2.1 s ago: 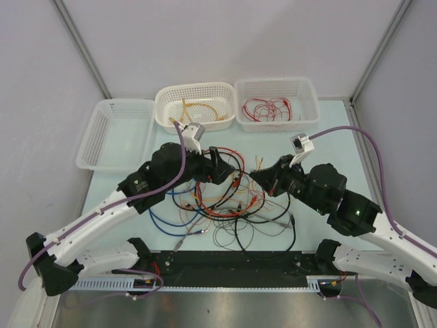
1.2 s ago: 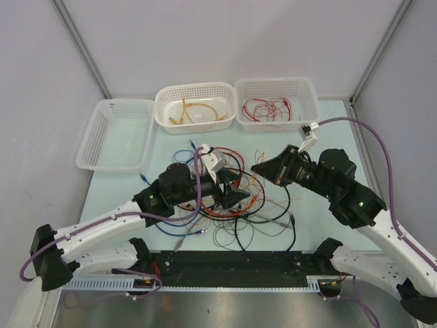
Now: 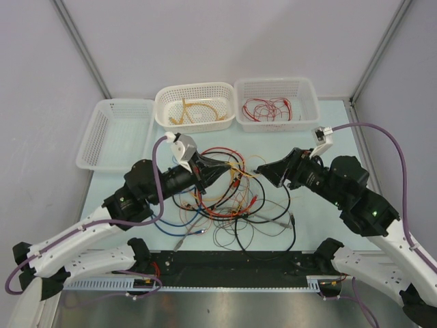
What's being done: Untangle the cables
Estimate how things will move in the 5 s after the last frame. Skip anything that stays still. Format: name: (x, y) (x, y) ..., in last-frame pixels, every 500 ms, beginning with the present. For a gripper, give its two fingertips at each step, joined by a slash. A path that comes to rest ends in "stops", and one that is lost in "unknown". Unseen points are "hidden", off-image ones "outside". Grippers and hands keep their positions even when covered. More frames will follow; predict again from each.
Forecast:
thin yellow wire: (234, 183) (234, 178) (234, 171) (237, 176) (236, 183) (236, 187) (236, 188) (237, 188) (236, 184) (232, 173) (210, 166)
thin yellow-orange wire: (244, 182) (244, 177) (244, 170) (248, 171) (253, 170) (258, 171) (259, 171) (259, 171) (257, 170) (249, 172) (260, 177)
robot's left gripper: (230, 164)/(230, 164) (229, 155)/(229, 155) (238, 150)/(238, 150) (243, 155)/(243, 155) (227, 153)/(244, 163) (232, 162)/(246, 173) (243, 163)/(254, 178) (259, 176)/(270, 192) (255, 166)/(257, 168) (215, 152)/(215, 152) (187, 137)/(187, 137)
robot's right gripper: (259, 167)/(272, 166) (277, 165)/(292, 158) (253, 170)/(267, 165) (252, 158)/(252, 158) (261, 155)/(261, 155) (262, 155)/(262, 155) (264, 155)/(264, 155) (263, 155)/(263, 155) (262, 156)/(262, 156) (266, 157)/(266, 157) (283, 156)/(283, 156)

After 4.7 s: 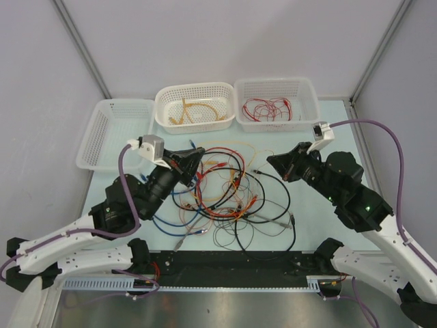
thin yellow wire: (229, 167) (195, 164) (179, 139) (141, 71) (182, 59) (197, 61) (197, 50) (203, 46) (203, 48) (200, 66) (206, 103)
thin yellow-orange wire: (247, 180) (270, 175) (285, 172) (295, 177) (284, 183) (280, 183) (278, 182) (277, 182) (277, 182) (275, 183) (273, 184)
robot's left gripper: (205, 148)/(205, 148) (162, 120)/(162, 120) (147, 100)/(147, 100) (116, 22)/(116, 22) (173, 27)/(173, 27) (191, 43)/(191, 43) (198, 35)/(198, 35) (199, 37)/(199, 37) (188, 32)/(188, 32) (199, 53)/(199, 53) (186, 77)/(204, 71)
robot's right gripper: (269, 157)/(269, 157) (296, 157)/(296, 157) (310, 155)/(310, 155) (318, 155)/(318, 155) (299, 165)/(299, 165) (295, 164)/(295, 164) (292, 165)/(292, 165) (292, 165)/(292, 165) (291, 165)/(291, 165) (288, 168)/(288, 168) (285, 168)/(285, 168)

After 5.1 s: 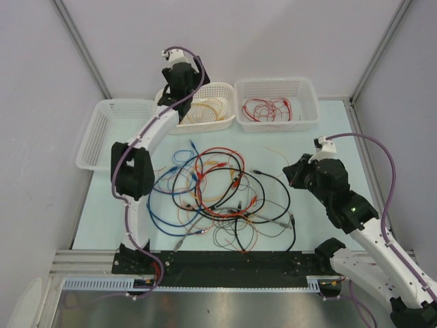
thin yellow-orange wire: (273, 184) (261, 176) (257, 169) (254, 169) (199, 115) (182, 70) (189, 64) (190, 92) (191, 106) stops
robot's left gripper: (183, 79)/(203, 71) (216, 118)/(235, 121) (244, 173)/(256, 185) (247, 181)/(247, 181) (204, 97)/(204, 97) (185, 45)/(185, 45) (192, 40)/(192, 40) (179, 81)/(195, 74) (180, 84)/(202, 75) (195, 159)/(213, 158) (199, 179)/(206, 178)
robot's right gripper: (285, 168)/(285, 168) (271, 162)/(271, 162) (267, 155)/(267, 155) (266, 157)/(269, 158) (272, 164)/(288, 167) (274, 164)/(292, 168) (272, 164)/(290, 169) (269, 164)/(287, 169) (266, 171)/(283, 176) (255, 183)/(270, 184) (253, 185)/(268, 186)

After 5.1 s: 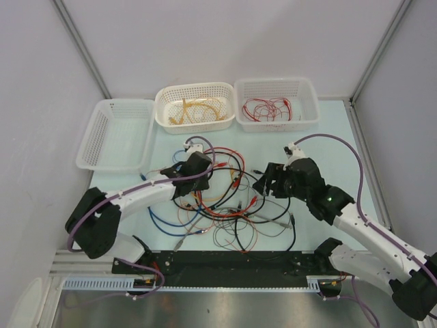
yellow network cable: (216, 184) (216, 184) (215, 184) (214, 181) (214, 180) (214, 180) (214, 180) (213, 180) (219, 171) (227, 162) (233, 191)
black cable with teal-banded plugs: (230, 195) (230, 195) (230, 195) (230, 195) (230, 195) (230, 195) (230, 195) (230, 195) (235, 190) (241, 185) (246, 187)
robot's left gripper: (199, 182)/(206, 182) (204, 191)/(216, 190) (207, 202)/(220, 203) (221, 196)/(223, 196) (220, 181)/(234, 185) (212, 182)/(224, 187) (210, 188)/(221, 192) (220, 190)/(220, 190) (234, 146)/(234, 146) (240, 155)/(240, 155) (242, 179)/(242, 179)
robot's right gripper: (254, 185)/(269, 186) (256, 184)/(271, 185) (257, 184)/(272, 185) (261, 184)/(276, 185) (263, 183)/(278, 185) (266, 183)/(282, 185) (268, 183)/(283, 185) (268, 183)/(284, 185) (271, 181)/(287, 183) (276, 179)/(291, 181) (270, 181)/(285, 183)

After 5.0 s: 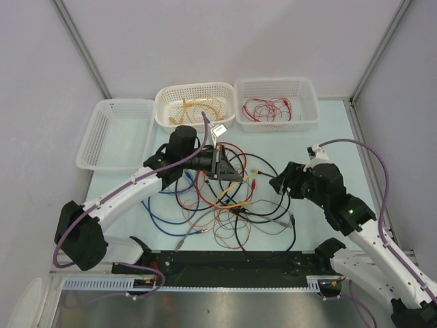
yellow network cable: (234, 191) (222, 163) (215, 136) (214, 118) (212, 107) stops
black cable with teal-banded plugs: (246, 187) (246, 187) (246, 187) (246, 187) (246, 187) (246, 187) (246, 183) (247, 171) (204, 116) (176, 85) (204, 116)
red network cable: (222, 176) (222, 176) (222, 176) (222, 176) (222, 176) (222, 176) (223, 174) (225, 171) (223, 166) stops
robot's left gripper: (242, 179)/(242, 179) (224, 150)/(224, 150) (197, 77)/(197, 77) (194, 73)/(202, 66) (196, 85)/(216, 78) (266, 188)/(280, 198) (272, 200)/(285, 209) (274, 194)/(274, 194) (219, 101)/(219, 101) (193, 68)/(193, 68) (220, 110)/(220, 110)
robot's right gripper: (271, 181)/(286, 183) (273, 185)/(288, 186) (281, 180)/(295, 182) (282, 177)/(297, 181) (284, 177)/(299, 180) (298, 175)/(313, 179) (300, 179)/(315, 184) (300, 179)/(315, 183) (300, 179)/(314, 183) (292, 179)/(306, 182) (289, 179)/(303, 182)

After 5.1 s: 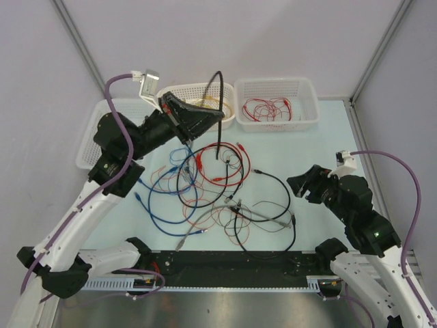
black cable with teal-banded plugs: (208, 120) (218, 111) (171, 104) (100, 131) (89, 101) (92, 97) (103, 121) (108, 130) (113, 131) stops
robot's left gripper: (222, 112)/(222, 112) (197, 106)/(197, 106) (183, 81)/(183, 81) (119, 88)/(119, 88) (102, 49)/(102, 49) (104, 53)/(104, 53) (130, 97)/(130, 97) (122, 114)/(138, 100) (127, 110)/(148, 95) (212, 157)/(232, 159) (254, 207)/(270, 220)
robot's right gripper: (288, 179)/(303, 182) (268, 179)/(283, 181) (261, 180)/(276, 181) (263, 180)/(277, 181) (266, 177)/(280, 178) (265, 178)/(280, 179) (265, 181)/(280, 183) (268, 183)/(283, 186) (269, 184)/(283, 186) (273, 185)/(287, 187) (279, 186)/(294, 189)

